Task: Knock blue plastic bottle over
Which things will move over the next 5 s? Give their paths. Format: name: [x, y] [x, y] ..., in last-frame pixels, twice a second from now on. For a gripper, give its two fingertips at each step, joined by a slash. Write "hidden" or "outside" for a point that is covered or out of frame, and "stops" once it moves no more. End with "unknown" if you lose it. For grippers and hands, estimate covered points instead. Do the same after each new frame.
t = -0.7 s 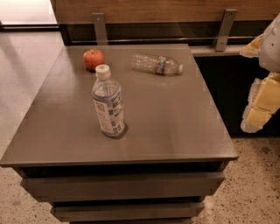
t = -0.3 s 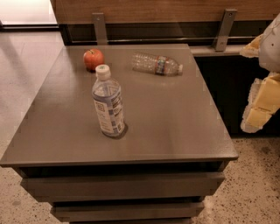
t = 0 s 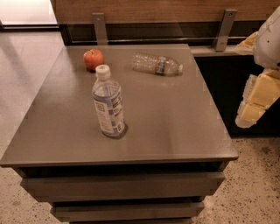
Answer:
blue-labelled plastic bottle: [108, 104] [108, 104] [108, 104] [108, 104] [108, 104] [108, 104] [108, 104] [108, 104] [108, 103] [108, 102] [112, 97]
robot gripper: [235, 50]/[242, 124] [208, 53]/[215, 117] [199, 54]/[206, 115] [175, 54]/[181, 114] [150, 56]/[158, 116] [129, 61]/[139, 119] [118, 67]/[129, 125] [112, 72]/[123, 128] [108, 80]/[114, 122] [106, 86]/[107, 115] [111, 82]/[111, 110]

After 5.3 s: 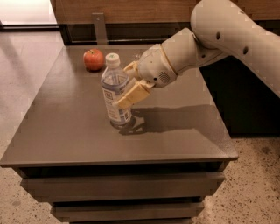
blue-labelled plastic bottle: [116, 92] [121, 80] [121, 70] [117, 71] [113, 75] [111, 86] [110, 95] [110, 100] [110, 104] [105, 107] [98, 115]
robot gripper: [115, 78]/[115, 105] [119, 66]/[120, 93] [119, 60]/[124, 85] [112, 61]/[122, 86] [106, 64]/[121, 89] [101, 76]/[122, 96] [97, 87]/[122, 104] [97, 91]/[122, 108] [96, 95]/[122, 112] [92, 96]/[121, 115] [84, 95]/[128, 117]

